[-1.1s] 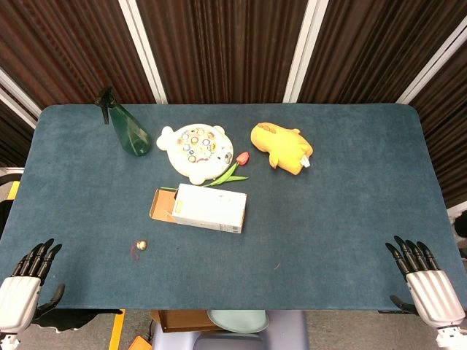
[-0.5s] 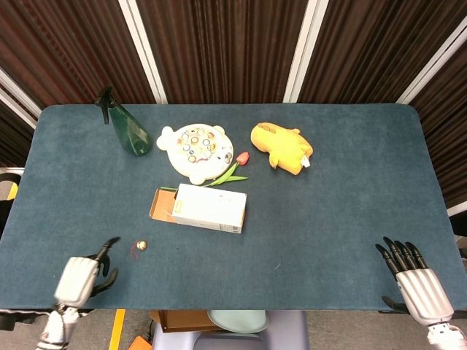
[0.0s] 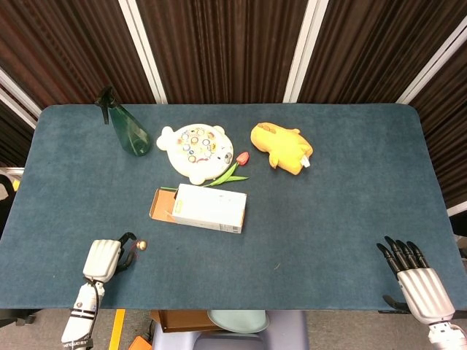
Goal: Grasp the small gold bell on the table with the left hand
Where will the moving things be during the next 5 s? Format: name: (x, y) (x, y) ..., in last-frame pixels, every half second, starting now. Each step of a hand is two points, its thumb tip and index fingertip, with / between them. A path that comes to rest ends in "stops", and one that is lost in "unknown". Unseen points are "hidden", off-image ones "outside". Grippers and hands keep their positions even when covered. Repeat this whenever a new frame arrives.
left robot hand: (134, 252)/(135, 238) (137, 248)/(138, 240) (139, 246)/(140, 241) (139, 245)/(140, 241) (139, 245)/(140, 241) (139, 244)/(139, 240) (137, 242)/(138, 238) (135, 238)/(136, 234) (134, 237)/(135, 233) (137, 242)/(138, 238) (139, 247)/(140, 239)

